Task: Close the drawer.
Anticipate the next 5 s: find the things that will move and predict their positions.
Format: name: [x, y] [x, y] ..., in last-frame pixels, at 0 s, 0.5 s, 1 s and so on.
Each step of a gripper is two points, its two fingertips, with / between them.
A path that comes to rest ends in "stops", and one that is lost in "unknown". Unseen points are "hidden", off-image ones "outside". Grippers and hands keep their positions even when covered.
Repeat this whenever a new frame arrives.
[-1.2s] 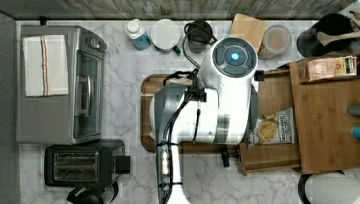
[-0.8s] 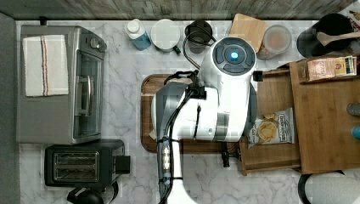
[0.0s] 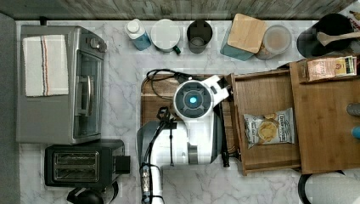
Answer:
wooden drawer with black handle: [266, 121] [266, 121] [266, 121] [266, 121] [273, 121] [291, 119] [310, 117] [316, 117] stops
gripper: [197, 105]/[192, 104] [189, 113]/[184, 113] [193, 126]/[189, 127] [208, 129]/[204, 129] [226, 128]/[221, 129] [238, 119]/[234, 120] [264, 110]/[260, 111] [275, 108]/[271, 109] stops

